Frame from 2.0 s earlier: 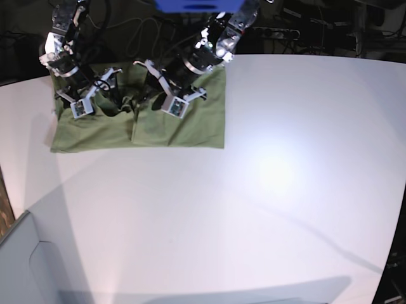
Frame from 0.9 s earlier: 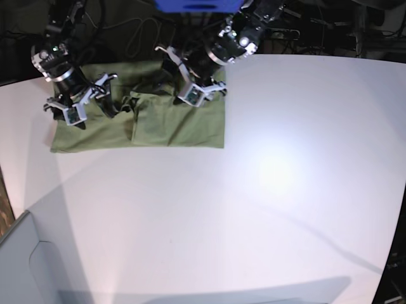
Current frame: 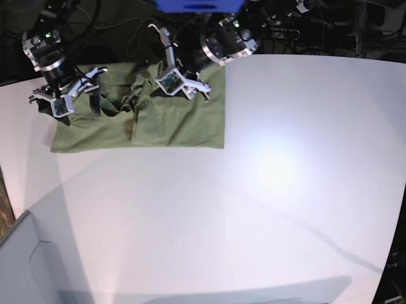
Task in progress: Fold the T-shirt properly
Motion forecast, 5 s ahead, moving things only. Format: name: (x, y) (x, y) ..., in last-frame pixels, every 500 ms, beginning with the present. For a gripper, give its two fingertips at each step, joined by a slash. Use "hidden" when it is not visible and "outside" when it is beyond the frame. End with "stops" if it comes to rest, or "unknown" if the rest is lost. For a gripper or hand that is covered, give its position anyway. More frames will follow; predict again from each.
green T-shirt: (142, 106) (142, 105) (142, 105) (142, 105) (142, 105) (143, 105) (154, 106) (169, 106) (180, 106) stops
robot's left gripper: (162, 100)/(146, 82) (163, 79)/(150, 62) (150, 83)/(137, 65) (222, 116)/(203, 104) (269, 122)/(248, 116) (274, 125)/(254, 122) (268, 118)/(248, 116) stops
robot's right gripper: (90, 118)/(65, 125) (90, 117)/(64, 124) (90, 118)/(64, 125) (72, 116)/(45, 119) (71, 109)/(47, 108) (67, 111)/(66, 111) (75, 131)/(74, 131) (131, 128)/(129, 129) (188, 121)/(187, 122) (202, 123)/(201, 124) (193, 121)/(192, 122)

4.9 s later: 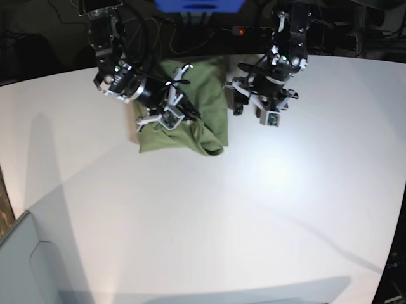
robot's left gripper: (268, 116)/(249, 115) (269, 112)/(249, 110) (305, 112)/(284, 112) (333, 107)/(314, 110) (334, 107)/(314, 110) (334, 108)/(314, 111) (334, 108)/(314, 111) (334, 108)/(315, 111) (347, 107)/(327, 111) (346, 113)/(327, 119) (243, 113)/(224, 114)
robot's right gripper: (192, 122)/(191, 123) (196, 120)/(195, 121) (204, 113)/(187, 130) (176, 126)/(154, 143) (166, 126)/(165, 127) (195, 96)/(194, 97) (221, 70)/(220, 71) (226, 72)/(221, 81) (230, 63)/(218, 85) (176, 118)/(150, 139) (157, 122)/(129, 139)

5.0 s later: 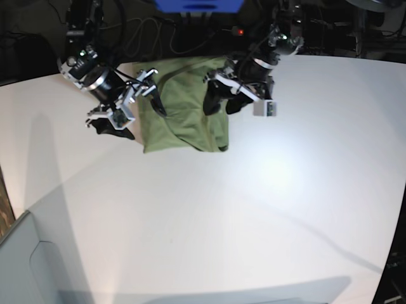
green T-shirt: (181, 103) (181, 103) (181, 103) (181, 103) (185, 105) (189, 105) (199, 102) stops
robot's left gripper: (243, 113)/(224, 114) (237, 100)/(219, 102) (224, 94)/(207, 94) (220, 98)/(216, 98) (231, 100)/(231, 100) (238, 100)/(238, 100) (247, 95)/(247, 95) (247, 95)/(247, 95) (247, 93)/(247, 93) (247, 94)/(246, 94) (259, 106)/(241, 107)
robot's right gripper: (157, 122)/(129, 139) (157, 120)/(129, 138) (157, 117)/(130, 135) (157, 117)/(130, 135) (157, 118)/(130, 136) (158, 119)/(131, 137) (148, 135)/(143, 138) (169, 136)/(168, 137) (161, 139)/(160, 140) (147, 145)/(146, 145) (147, 140)/(146, 140)

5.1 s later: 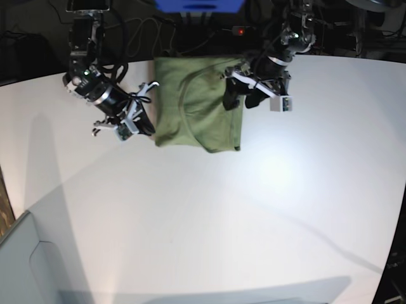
green T-shirt: (199, 103) (199, 103) (199, 103) (198, 104) (192, 108) (170, 115) (137, 113) (127, 109) (129, 110) (133, 116) (137, 120)
robot's left gripper: (259, 106)/(241, 108) (272, 104)/(251, 109) (260, 108)/(238, 112) (254, 109)/(242, 111) (246, 116)/(244, 116) (202, 149)/(200, 148) (143, 158)/(142, 157) (132, 153)/(132, 152) (145, 169)/(139, 159) (160, 186)/(145, 166) (268, 182)/(245, 178)
robot's right gripper: (147, 137)/(146, 138) (147, 137)/(146, 137) (148, 132)/(147, 133) (147, 128)/(146, 128) (135, 133)/(134, 134) (64, 121)/(64, 121) (38, 91)/(37, 91) (45, 87)/(44, 87) (47, 86)/(46, 86) (47, 86)/(46, 86) (79, 107)/(79, 107)

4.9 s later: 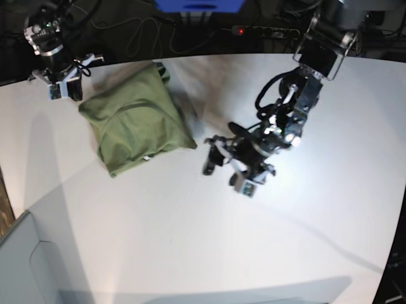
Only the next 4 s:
green T-shirt: (136, 120) (137, 118) (138, 115) (137, 115) (138, 115) (145, 115) (149, 115) stops
robot's left gripper: (240, 191)/(218, 183) (335, 125)/(314, 131) (338, 118)/(317, 124) (338, 119)/(317, 124) (358, 100)/(339, 108) (360, 84)/(341, 93) (339, 50)/(339, 50) (311, 10)/(311, 10) (270, 4)/(270, 4)
robot's right gripper: (73, 101)/(72, 101) (89, 128)/(88, 129) (95, 107)/(94, 107) (75, 119)/(75, 119) (85, 102)/(85, 102) (100, 89)/(99, 89) (88, 40)/(87, 40) (144, 14)/(143, 14) (134, 13)/(134, 13)

